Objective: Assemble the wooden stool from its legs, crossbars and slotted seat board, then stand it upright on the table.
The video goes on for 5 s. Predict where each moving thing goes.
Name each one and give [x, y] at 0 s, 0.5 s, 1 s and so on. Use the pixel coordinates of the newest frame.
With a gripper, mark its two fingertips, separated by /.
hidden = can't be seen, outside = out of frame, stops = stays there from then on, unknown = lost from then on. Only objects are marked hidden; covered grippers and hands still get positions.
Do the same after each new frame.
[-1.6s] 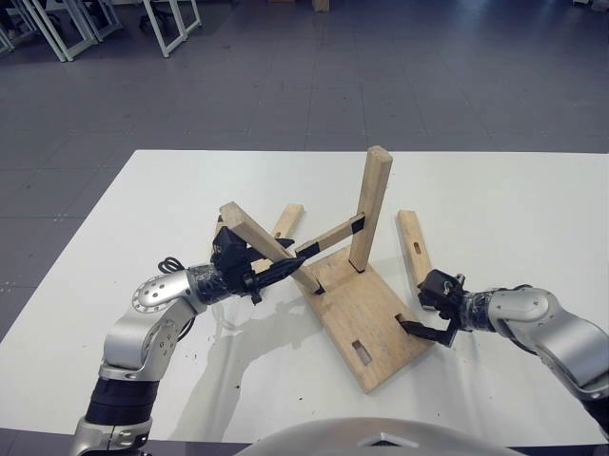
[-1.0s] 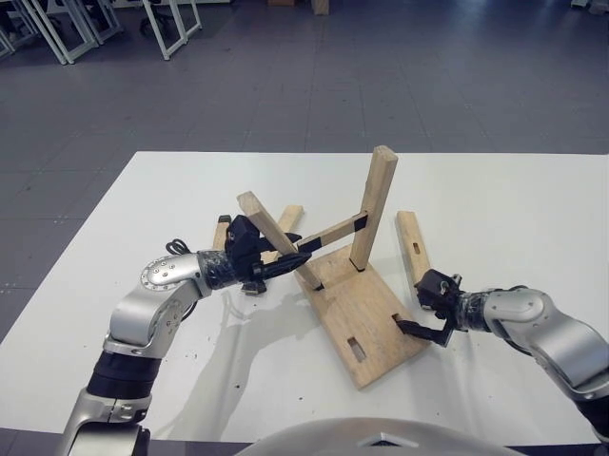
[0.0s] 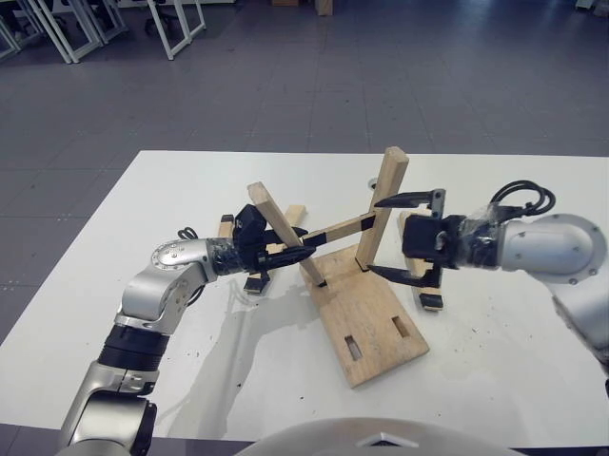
slotted wooden seat board: [364, 314] [366, 314] [369, 314] [370, 314] [371, 313] [372, 312] [373, 311] [374, 311] [374, 311] [374, 308] [368, 299]
wooden stool leg: [286, 234] [291, 233] [295, 233] [297, 231] [299, 230] [301, 228] [304, 226] [309, 224] [309, 225] [310, 223] [306, 216]
wooden stool leg: [383, 207] [387, 207] [391, 206] [393, 206] [395, 205] [396, 204] [399, 204] [403, 204] [403, 205] [403, 204] [396, 197]
wooden crossbar with black ends: [338, 231] [342, 230] [346, 230] [348, 229] [350, 227] [351, 226] [353, 226] [356, 225] [356, 226] [357, 224] [350, 217]
left gripper: [308, 233]/[317, 250] [312, 232]/[321, 249] [316, 231]/[325, 249] [318, 229]/[326, 248] [319, 228]/[327, 246] [320, 226]/[328, 244] [322, 224]/[332, 244] [327, 224]/[335, 243] [328, 225]/[337, 243] [328, 222]/[337, 241] [323, 215]/[332, 234]
right gripper: [374, 205]/[367, 267] [350, 207]/[349, 260] [326, 210]/[330, 252] [321, 213]/[323, 246] [320, 218]/[319, 239] [319, 222]/[315, 233] [321, 221]/[318, 233] [333, 219]/[329, 241] [350, 218]/[347, 258] [474, 190]/[445, 209] [421, 199]/[390, 201]

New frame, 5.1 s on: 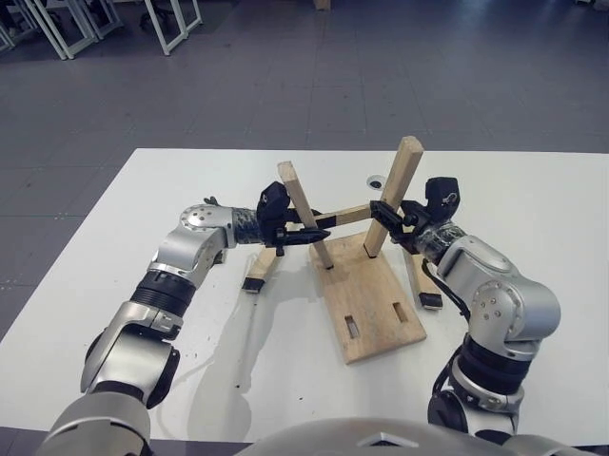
slotted wooden seat board: [366, 297] [369, 303] [368, 308] [366, 309] [369, 312] [371, 317] [368, 318] [366, 318] [364, 319] [367, 318] [374, 316]
wooden stool leg: [305, 215] [308, 218] [307, 220] [307, 219] [316, 219] [328, 219] [336, 215] [342, 213] [346, 213] [343, 216] [326, 223]
wooden stool leg: [394, 196] [402, 202] [405, 207] [406, 209] [417, 215] [429, 222] [435, 227] [441, 229] [444, 231] [440, 229] [423, 218]
wooden crossbar with black ends: [348, 216] [354, 221] [356, 225] [356, 226] [366, 228] [376, 232] [382, 232] [387, 232] [391, 233] [388, 233] [373, 231]
left gripper: [322, 214]/[331, 233] [326, 218]/[334, 238] [327, 220]/[333, 241] [328, 219]/[332, 241] [334, 224]/[337, 251] [315, 222]/[319, 257] [305, 147]/[317, 170] [340, 32]/[369, 35] [354, 57]/[382, 60] [329, 156]/[353, 161] [228, 191]/[253, 189]
right gripper: [401, 203]/[370, 202] [415, 226]/[390, 233] [419, 227]/[399, 237] [414, 234]/[399, 249] [396, 287]/[390, 318] [362, 309]/[362, 345] [360, 307]/[357, 342] [357, 305]/[354, 339] [356, 304]/[353, 338] [374, 296]/[367, 328] [415, 275]/[400, 303]

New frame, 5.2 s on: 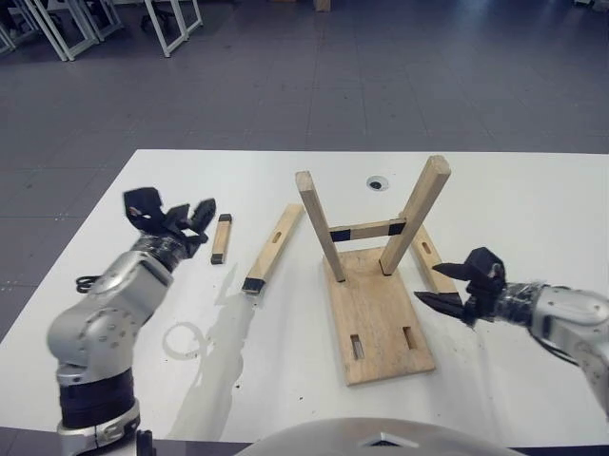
wooden crossbar with black ends: [221, 238] [221, 238] [221, 239] [210, 250] [266, 228] [308, 220] [313, 223] [340, 233] [407, 232] [443, 210] [436, 217]
left gripper: [187, 205]/[213, 199] [201, 256]/[227, 255] [211, 248]/[231, 248] [200, 262]/[219, 260] [249, 244]/[269, 250] [287, 238]/[308, 248] [291, 243]/[316, 253] [272, 254]/[301, 261] [245, 264]/[274, 265] [247, 259]/[276, 259] [249, 259]/[277, 259]
right gripper: [432, 267]/[414, 293] [407, 262]/[380, 290] [404, 253]/[375, 278] [399, 249]/[369, 270] [341, 233]/[325, 238] [301, 210]/[292, 204] [303, 201]/[295, 192] [334, 208]/[328, 200] [408, 205]/[400, 204] [453, 182]/[441, 188] [448, 189]/[435, 193]

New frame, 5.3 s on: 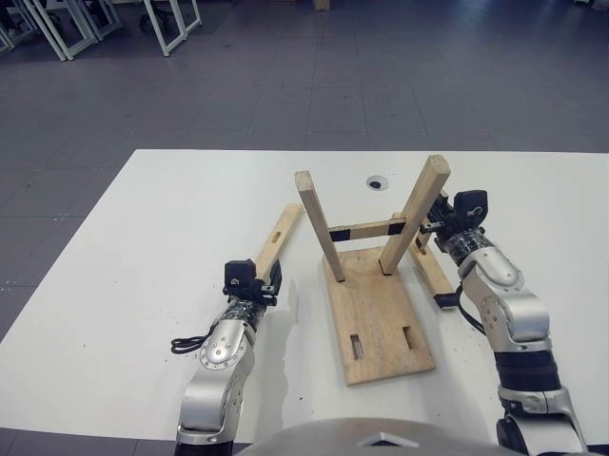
wooden crossbar with black ends: [432, 221] [438, 224] [446, 229] [465, 243] [475, 240] [474, 240] [481, 237] [480, 239] stops
wooden stool leg: [424, 259] [429, 259] [435, 262] [449, 276] [458, 273] [456, 272] [462, 269] [462, 271] stops
right gripper: [444, 193]/[432, 196] [448, 198]/[435, 201] [455, 205]/[442, 208] [476, 219]/[461, 221] [487, 217]/[473, 219] [487, 218]/[473, 219] [494, 214]/[480, 216] [528, 190]/[495, 187] [538, 175]/[502, 171] [526, 179]/[493, 174] [544, 213]/[492, 206]

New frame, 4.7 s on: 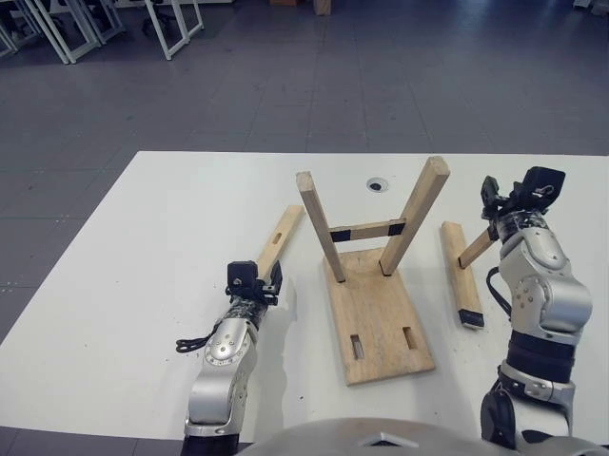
wooden crossbar with black ends: [481, 243] [479, 244] [511, 201] [543, 157] [543, 128] [436, 168] [382, 205] [378, 221] [379, 242] [381, 263] [378, 276]
wooden stool leg: [462, 274] [461, 275] [473, 227] [486, 180] [469, 149] [356, 196] [309, 240] [306, 251] [311, 264] [317, 277] [315, 287]
left gripper: [251, 261]/[279, 261] [245, 273]/[273, 271] [261, 269]/[283, 271] [277, 266]/[293, 271] [301, 260]/[311, 269] [336, 252]/[342, 266] [343, 258]/[351, 272] [351, 266]/[354, 277] [344, 274]/[355, 289] [336, 283]/[356, 302] [332, 291]/[352, 312]
right gripper: [521, 180]/[489, 176] [559, 235]/[494, 226] [538, 220]/[492, 213] [517, 205]/[490, 200] [488, 213]/[477, 209] [425, 278]/[416, 283] [379, 290]/[372, 311] [382, 299]/[374, 326] [410, 314]/[400, 346] [437, 329]/[426, 367] [432, 333]/[420, 376]

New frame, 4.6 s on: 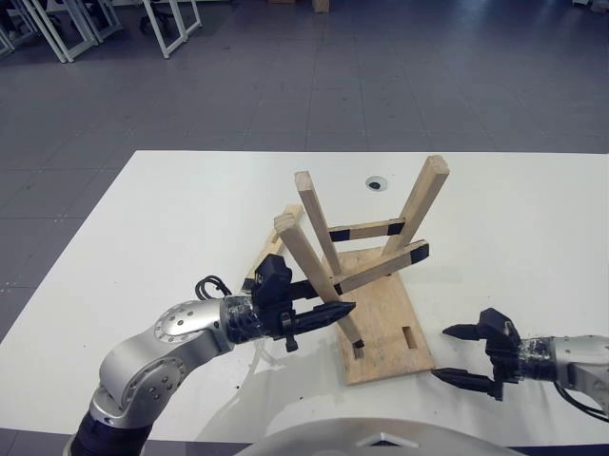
slotted wooden seat board: [377, 315] [374, 314] [371, 313] [369, 301] [369, 301] [370, 299] [371, 296] [372, 293] [369, 281] [354, 257] [353, 259]
wooden stool leg: [320, 225] [321, 223] [322, 221] [322, 211] [322, 211] [323, 209] [324, 207] [327, 204] [327, 193] [306, 174] [306, 176]
wooden stool leg: [416, 214] [416, 215] [417, 216] [414, 204] [414, 204] [415, 203] [415, 202] [417, 200] [415, 190] [390, 167] [387, 169]
wooden crossbar with black ends: [367, 230] [368, 229] [368, 229] [366, 219] [366, 219] [367, 216] [368, 214] [370, 211] [369, 201] [347, 180] [346, 181]
wooden crossbar with black ends: [382, 267] [377, 278] [372, 290] [381, 266] [376, 276] [381, 285] [387, 295] [391, 301] [386, 285] [369, 254] [369, 252]
wooden stool leg: [318, 279] [314, 289] [310, 298] [317, 270] [316, 277] [321, 286] [325, 294] [329, 298] [326, 281] [315, 255] [316, 253]
left gripper: [335, 285]/[356, 304] [331, 292]/[351, 313] [326, 299]/[345, 323] [330, 273]/[351, 297] [329, 278]/[346, 304] [337, 284]/[350, 311] [346, 291]/[354, 319] [352, 293]/[357, 322] [349, 278]/[353, 306] [328, 255]/[334, 284] [293, 263]/[304, 302]
right gripper: [442, 332]/[431, 371] [429, 334]/[418, 377] [416, 336]/[404, 382] [416, 335]/[402, 381] [415, 333]/[402, 378] [415, 332]/[402, 377] [416, 332]/[402, 377] [417, 328]/[401, 372] [421, 311]/[401, 349] [425, 297]/[401, 331] [425, 296]/[400, 329]

